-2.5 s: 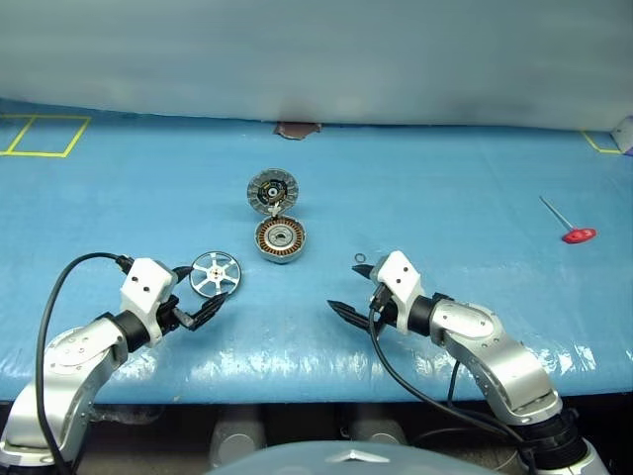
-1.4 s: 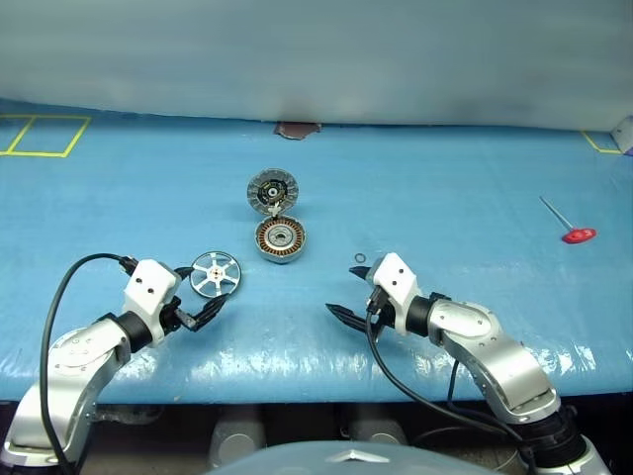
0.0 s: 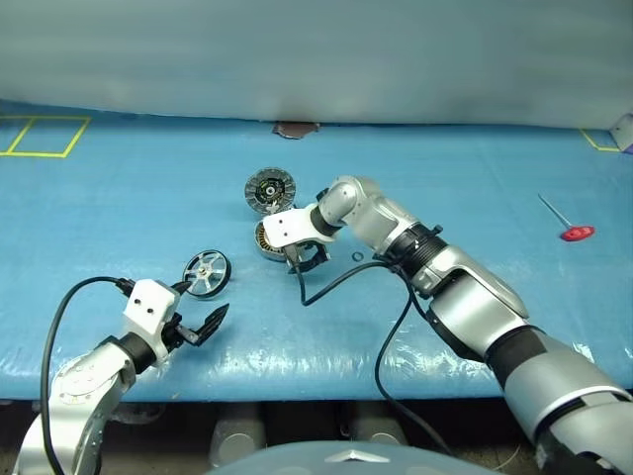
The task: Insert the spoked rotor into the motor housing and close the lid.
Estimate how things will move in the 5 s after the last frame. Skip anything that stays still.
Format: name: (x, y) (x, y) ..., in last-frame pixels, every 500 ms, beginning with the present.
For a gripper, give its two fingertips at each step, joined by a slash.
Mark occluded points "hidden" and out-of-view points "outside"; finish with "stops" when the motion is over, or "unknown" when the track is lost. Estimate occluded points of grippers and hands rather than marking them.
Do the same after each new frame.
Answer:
motor housing with copper coils: (280, 239) (276, 239) (276, 238) (278, 255) (282, 284) (277, 294) stops
round metal motor lid: (270, 191) (266, 191) (266, 191) (265, 204) (271, 232) (260, 243) stops
small ring washer: (357, 256) (355, 256) (354, 256) (354, 256) hidden hidden hidden (354, 256) (354, 256) (337, 263) (308, 273)
red T-handle hex key: (570, 226) (566, 223) (566, 223) (566, 223) (566, 223) (566, 223) (570, 226) (566, 223) (566, 223) (570, 205) (578, 177)
left gripper: (192, 282)/(229, 304) (194, 280)/(230, 302) (193, 281)/(230, 303) (196, 277)/(233, 300) (199, 275)/(235, 299) (202, 276)/(238, 300) (204, 274)/(239, 298) (203, 276)/(238, 300) stops
right gripper: (295, 222)/(289, 272) (289, 220)/(283, 268) (287, 224)/(283, 265) (288, 240)/(287, 279) (293, 268)/(293, 309) (290, 267)/(288, 337) (295, 252)/(292, 316) (346, 238)/(324, 271) (366, 243)/(335, 263) (350, 250)/(324, 267) (317, 260)/(302, 275)

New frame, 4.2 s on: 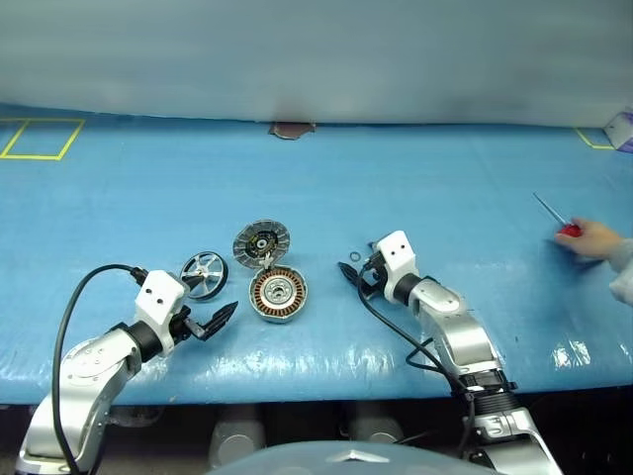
small ring washer: (354, 256) (325, 267) (297, 278) (274, 286) (274, 288) (275, 290) (276, 291) (277, 291) (277, 291) (277, 291) hidden
red T-handle hex key: (565, 223) (573, 194) (582, 165) (589, 142) (589, 142) (589, 142) (589, 142) (589, 142) (589, 142) (589, 142) hidden
right gripper: (370, 244)/(337, 262) (337, 254)/(315, 270) (304, 264)/(293, 278) (277, 272)/(275, 284) (276, 279)/(273, 290) (278, 281)/(271, 295) (278, 275)/(270, 288) (273, 275)/(271, 280) (274, 284)/(272, 289) (273, 284)/(271, 288) (267, 287)/(265, 291)

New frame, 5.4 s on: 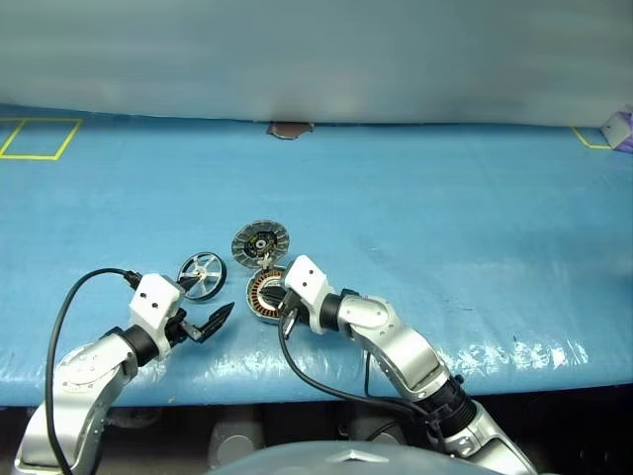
left gripper: (199, 278)/(234, 302) (199, 273)/(233, 297) (177, 262)/(207, 287) (182, 261)/(196, 277) (192, 276)/(204, 292) (186, 274)/(199, 290) (199, 246)/(214, 260) (206, 251)/(221, 264) (210, 256)/(226, 268) (204, 262)/(220, 275) (198, 266)/(214, 277)
right gripper: (261, 289)/(259, 293) (276, 277)/(275, 281) (282, 279)/(281, 283) stops

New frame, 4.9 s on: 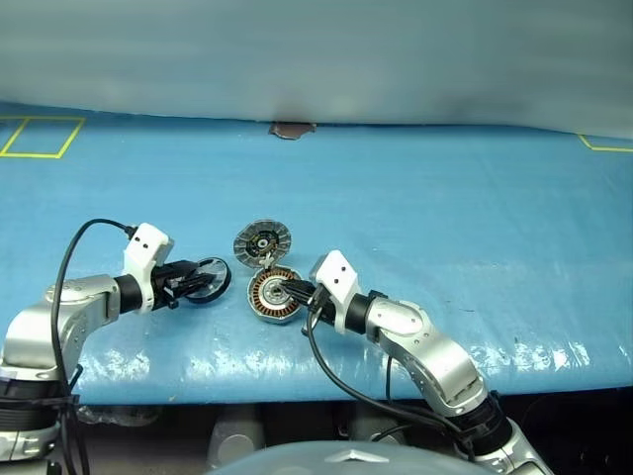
left gripper: (199, 265)/(216, 277) (193, 267)/(210, 278) (180, 236)/(194, 255) (185, 237)/(188, 265) (201, 255)/(194, 279) (205, 263)/(193, 287) (211, 261)/(204, 284) (211, 262)/(204, 286) (214, 262)/(207, 285) (218, 261)/(210, 285) (218, 266)/(212, 284)

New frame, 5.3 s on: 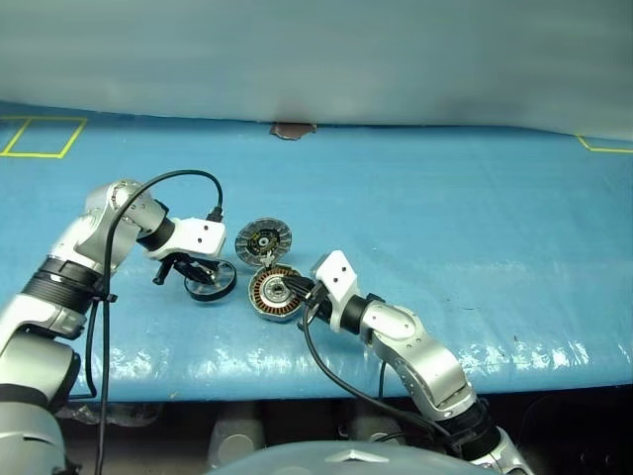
spoked rotor: (211, 281) (204, 289) (234, 287) (263, 282) (270, 283) (273, 285) (275, 286) (274, 286) (274, 288) stops
left gripper: (218, 269)/(213, 283) (209, 275)/(207, 291) (234, 272)/(235, 288) (262, 268)/(263, 285) (270, 272)/(269, 288) (274, 273)/(272, 289) (275, 273)/(274, 290) (276, 274)/(275, 290) (279, 276)/(277, 292) (289, 268)/(283, 307) (281, 284)/(276, 326)
right gripper: (282, 277)/(281, 281) (284, 276)/(283, 280) (300, 281)/(299, 285) (316, 289)/(316, 293) (320, 294)/(319, 297) (319, 296)/(318, 299) (318, 298)/(316, 301) (316, 304)/(315, 307) (316, 306)/(315, 309) (317, 306)/(316, 309) (310, 298)/(309, 301)

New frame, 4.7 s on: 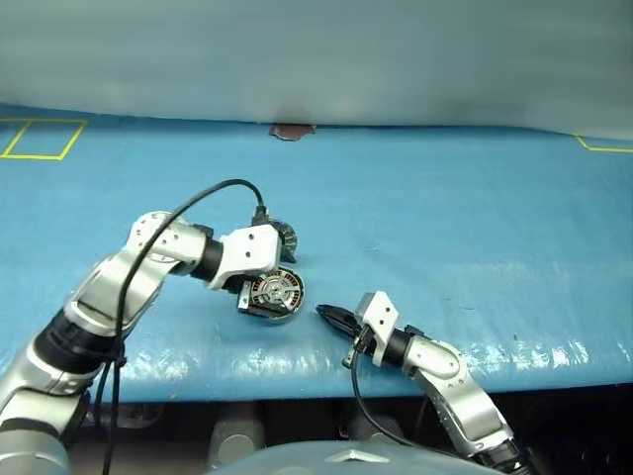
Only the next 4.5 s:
round metal motor lid: (268, 242) (269, 242) (270, 241) (270, 241) (270, 241) (272, 248) (279, 283) stops
left gripper: (296, 261)/(286, 316) (269, 293)/(266, 324) (238, 314)/(240, 318) (226, 279)/(228, 283) (212, 223)/(214, 227) (271, 220)/(273, 224) (283, 263)/(283, 268) (278, 287)/(277, 292) (265, 287)/(267, 291) (240, 289)/(242, 292)
right gripper: (318, 306)/(316, 309) (298, 293)/(297, 297) (269, 281)/(267, 285) (278, 289)/(277, 293) (299, 311)/(298, 316) (310, 326)/(309, 330) (318, 318)/(316, 322) (321, 286)/(319, 290) (312, 253)/(281, 287) (280, 267)/(258, 306)

